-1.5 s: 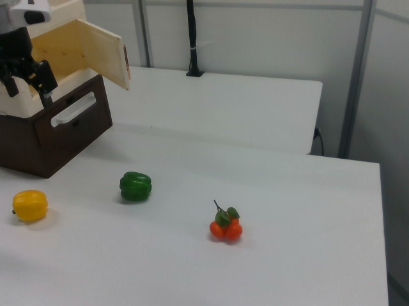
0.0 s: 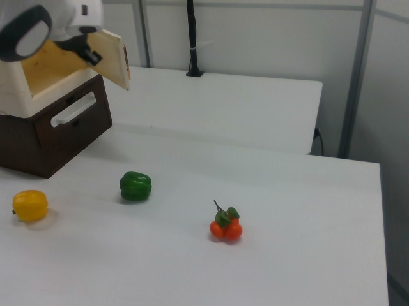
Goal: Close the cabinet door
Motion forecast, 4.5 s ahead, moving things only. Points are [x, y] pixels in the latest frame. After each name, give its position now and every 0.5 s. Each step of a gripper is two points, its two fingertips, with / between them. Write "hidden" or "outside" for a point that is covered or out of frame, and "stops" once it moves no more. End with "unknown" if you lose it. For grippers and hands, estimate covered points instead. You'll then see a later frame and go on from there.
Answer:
cream cabinet door with orange handle: [105, 54] [105, 54] [104, 54] [102, 54] [88, 54] [66, 55] [58, 55] stops
gripper: [89, 64]/[89, 64] [135, 40]/[135, 40] [141, 37]/[141, 37] [126, 36]/[126, 36] [102, 43]/[102, 42] [63, 64]/[63, 63] [42, 64]/[42, 64] [28, 87]/[23, 82] [14, 98]/outside [21, 109]/outside

